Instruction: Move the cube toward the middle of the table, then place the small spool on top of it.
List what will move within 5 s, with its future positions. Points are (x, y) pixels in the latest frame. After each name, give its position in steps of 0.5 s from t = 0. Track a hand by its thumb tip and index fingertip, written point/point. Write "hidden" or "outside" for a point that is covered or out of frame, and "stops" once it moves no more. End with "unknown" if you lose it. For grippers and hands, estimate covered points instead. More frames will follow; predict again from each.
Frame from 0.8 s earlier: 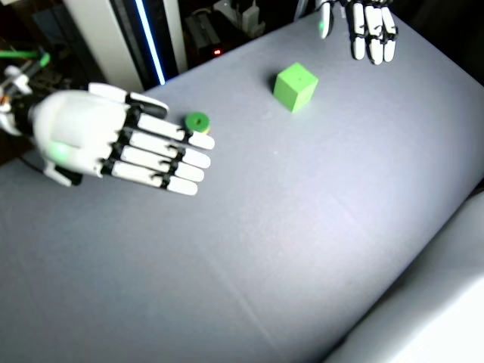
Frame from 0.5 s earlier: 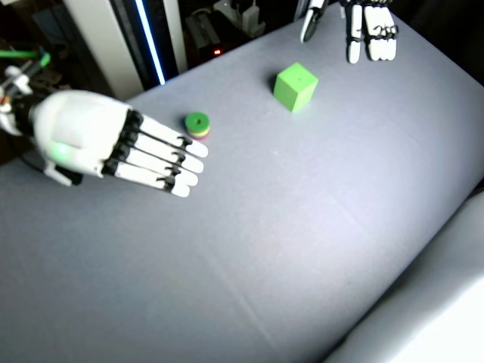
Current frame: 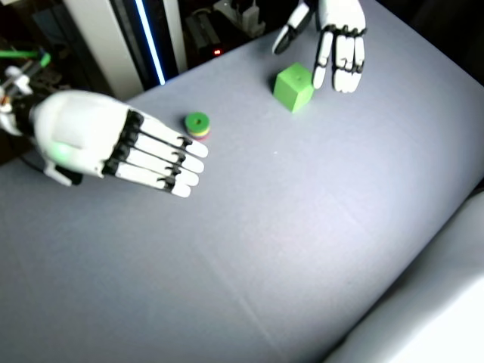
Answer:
green cube: (296, 87) (295, 87) (292, 109) (289, 131) (281, 142) (288, 150) stops
left robot hand: (163, 130)/(207, 153) (165, 129)/(207, 153) (165, 132)/(207, 154) (164, 135)/(207, 156) (164, 137)/(193, 149) (163, 137)/(187, 148) (170, 131)/(196, 139) (179, 124)/(208, 127) (187, 117)/(219, 115) (190, 118)/(215, 118) (191, 119)/(211, 120)
right robot hand: (275, 52)/(317, 87) (276, 75)/(308, 112) (282, 92)/(303, 134) (287, 110)/(297, 155) (281, 120)/(287, 167) (277, 130)/(292, 172) (282, 109)/(311, 138) (291, 80)/(331, 94) (299, 51)/(351, 50) (299, 45)/(355, 44) (297, 46)/(353, 45)

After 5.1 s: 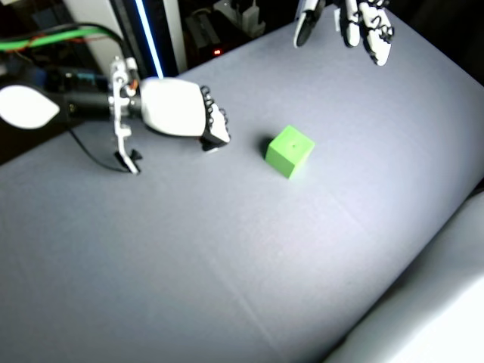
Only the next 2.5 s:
left robot hand: (191, 119)/(210, 120) (228, 124)/(248, 124) (265, 130)/(286, 128) (292, 129)/(320, 125) (303, 119)/(348, 109) (309, 113)/(365, 100)
right robot hand: (296, 46)/(352, 45) (296, 47)/(352, 49) (296, 48)/(352, 53) stops

